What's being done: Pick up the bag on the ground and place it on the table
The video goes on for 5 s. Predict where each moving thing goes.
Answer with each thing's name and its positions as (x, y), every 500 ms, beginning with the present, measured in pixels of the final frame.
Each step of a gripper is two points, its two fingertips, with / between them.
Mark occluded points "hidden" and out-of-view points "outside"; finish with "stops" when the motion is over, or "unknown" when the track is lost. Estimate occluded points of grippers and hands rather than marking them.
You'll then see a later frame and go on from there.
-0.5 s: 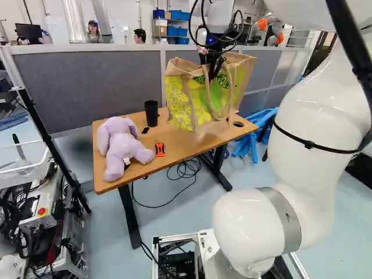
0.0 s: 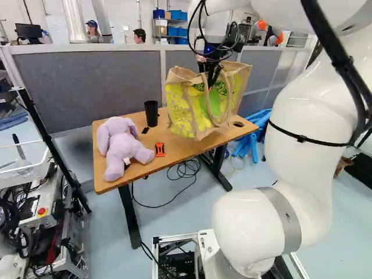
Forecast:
yellow-green patterned tote bag: (205, 101) (204, 104) (202, 108) (201, 112) stops
robot's right gripper: (205, 96)/(206, 96) (204, 101)/(204, 102) (202, 105)/(202, 106) (200, 108)/(200, 108) (198, 107)/(202, 109) (191, 101)/(210, 109) (191, 94)/(211, 104) (192, 88)/(212, 98) (193, 81)/(213, 92) stops

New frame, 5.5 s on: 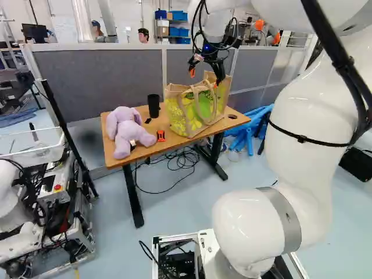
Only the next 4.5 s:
robot's right gripper: (193, 78)/(213, 89) (193, 78)/(213, 89) (193, 78)/(213, 89) (192, 80)/(213, 91) (191, 83)/(212, 94) (190, 87)/(211, 99) (189, 94)/(211, 104) (189, 103)/(211, 110) (189, 111)/(212, 115) (190, 117)/(214, 119)

